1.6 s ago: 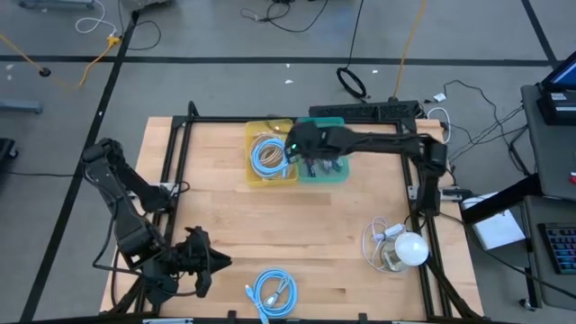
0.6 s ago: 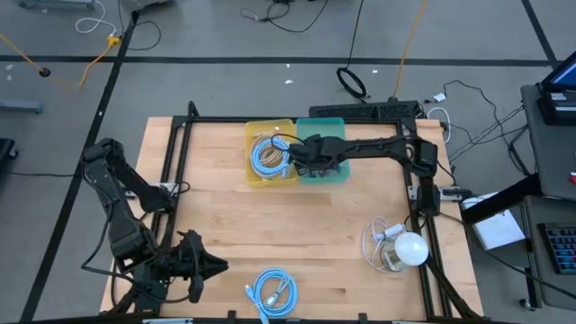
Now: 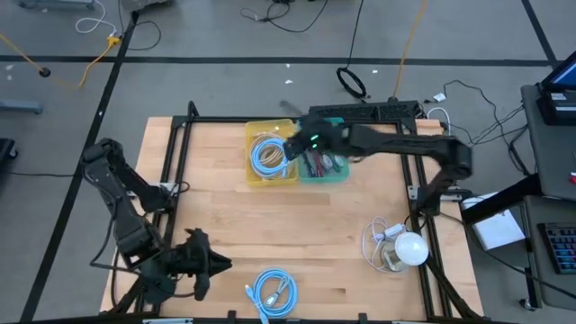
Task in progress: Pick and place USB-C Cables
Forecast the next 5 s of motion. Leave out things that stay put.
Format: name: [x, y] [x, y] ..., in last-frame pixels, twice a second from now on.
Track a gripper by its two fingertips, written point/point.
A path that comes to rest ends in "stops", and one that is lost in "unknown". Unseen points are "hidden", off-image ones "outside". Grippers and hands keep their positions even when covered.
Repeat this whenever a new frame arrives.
coiled blue cable: [273, 293] [273, 293] [273, 293] [273, 293] [273, 293] [273, 293] [273, 293] [273, 293] [273, 291] [273, 271] [277, 246]
small bundled light blue cable: [276, 293] [276, 293] [276, 293] [276, 293] [276, 293] [276, 293] [276, 293] [276, 293] [276, 291] [275, 273] [279, 248]
robot's left gripper: [232, 263]/[233, 266] [242, 270]/[243, 275] [254, 256]/[256, 271] [259, 256]/[261, 270] [245, 255]/[249, 268] [225, 255]/[232, 266] [236, 269]/[243, 281] [265, 287]/[266, 290] [267, 286]/[267, 286] [272, 254]/[272, 254] [279, 224]/[279, 224]
robot's right gripper: [288, 139]/[296, 136] [317, 190]/[321, 178] [327, 226]/[334, 210] [313, 259]/[319, 243] [295, 281]/[295, 265] [289, 282]/[284, 267] [285, 279]/[283, 269] [302, 276]/[301, 265] [306, 268]/[306, 259] stops

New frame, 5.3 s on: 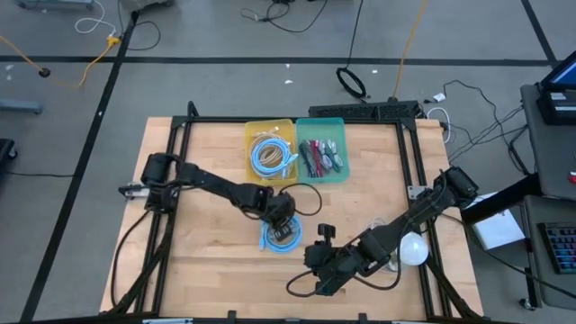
small bundled light blue cable: [282, 233] [282, 232] [282, 232] [282, 233] [279, 222] [275, 208] [271, 193] [314, 192] [323, 211] [319, 219] [315, 222]
robot's left gripper: [279, 221]/[279, 221] [264, 237]/[265, 237] [240, 252]/[240, 252] [243, 258]/[243, 259] stops
robot's right gripper: [305, 263]/[305, 256] [302, 257]/[302, 251] [295, 245]/[296, 237] [289, 240]/[288, 227] [291, 236]/[291, 233] [290, 234]/[290, 234] [276, 201]/[276, 201] [325, 189]/[325, 189] [327, 215]/[327, 215] [325, 224]/[325, 224] [309, 226]/[316, 221]

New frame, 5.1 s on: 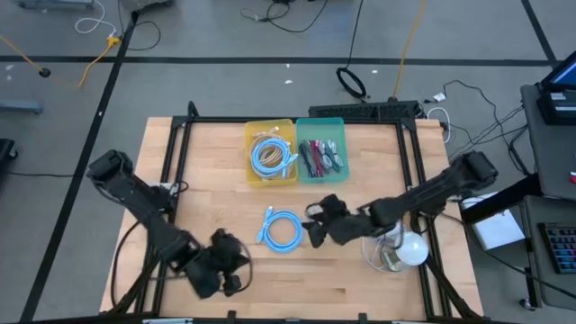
coiled blue cable: [280, 230] [278, 226] [276, 221] [274, 213] [270, 188] [266, 164] [265, 148] [264, 139] [264, 135] [263, 131] [265, 136]
robot's left gripper: [250, 260]/[250, 261] [266, 246]/[264, 255] [275, 234]/[269, 250] [285, 234]/[285, 236] [293, 162]/[294, 163] [278, 144]/[279, 145] [279, 151]/[280, 151] [274, 141]/[275, 142] [282, 149]/[283, 149] [278, 138]/[280, 139] [266, 139]/[266, 140]
robot's right gripper: [303, 224]/[310, 217] [315, 226]/[319, 214] [319, 228]/[323, 216] [320, 228]/[323, 217] [319, 228]/[322, 217] [321, 233]/[323, 222] [320, 231]/[322, 220] stops

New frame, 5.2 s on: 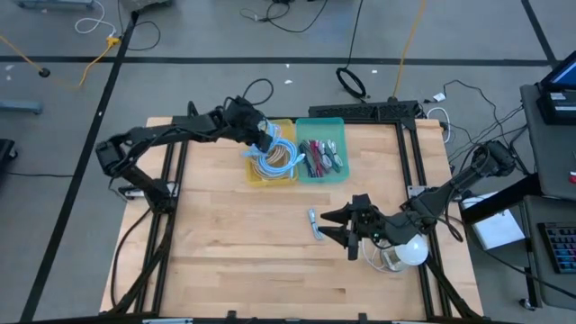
small bundled light blue cable: [314, 223] [314, 223] [314, 223] [314, 223] [314, 223] hidden hidden hidden hidden [311, 165] [311, 165]
robot's left gripper: [271, 140]/[272, 140] [276, 147]/[276, 147] [270, 147]/[276, 150] [268, 121]/[276, 126] [260, 185]/[265, 198] [244, 214]/[249, 225] [238, 215]/[242, 223] [237, 217]/[241, 224] [236, 219]/[240, 226] [230, 191]/[235, 197] [262, 152]/[262, 152]
robot's right gripper: [318, 227]/[321, 217] [318, 227]/[321, 217] [318, 228]/[321, 217] [319, 230]/[322, 219] [314, 233]/[323, 227] [310, 231]/[318, 224] [299, 197]/[300, 196] [329, 137]/[330, 137] [316, 164]/[319, 164] [302, 151]/[311, 148] [305, 168]/[306, 166]

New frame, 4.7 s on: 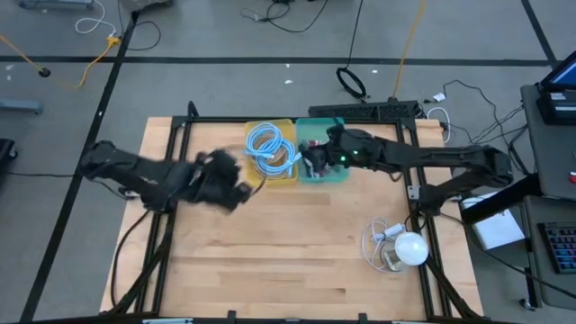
coiled blue cable: [264, 141] [264, 141] [264, 143] [268, 150] [272, 160] [272, 159] stops
coiled blue cable: [276, 157] [276, 157] [277, 157] [277, 161] stops
robot's left gripper: [238, 167]/[240, 169] [256, 139]/[256, 139] [272, 145]/[272, 145] [282, 158]/[282, 158] [285, 172]/[285, 172] [274, 168]/[274, 168] [273, 165]/[273, 165] [275, 152]/[275, 152] [260, 128]/[260, 128] [260, 117]/[260, 117] [262, 124]/[262, 124]
robot's right gripper: [301, 152]/[308, 149] [306, 182]/[306, 181] [309, 185]/[309, 185] [312, 181]/[312, 181] [311, 176]/[311, 176] stops

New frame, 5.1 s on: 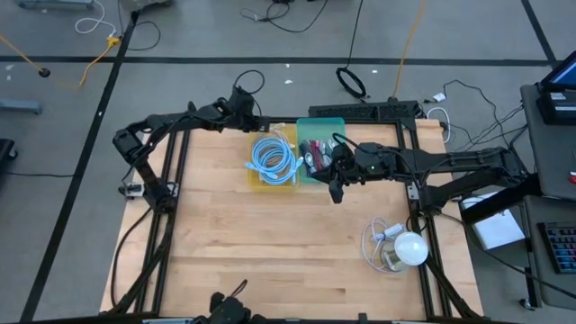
robot's left gripper: [262, 126]/[262, 126] [262, 129]/[262, 129] [265, 140]/[265, 140] [261, 122]/[261, 122] [286, 167]/[286, 167] [290, 179]/[290, 179] [288, 174]/[288, 174] [275, 161]/[275, 161] [251, 151]/[251, 151] [261, 158]/[261, 158] [268, 155]/[268, 155]

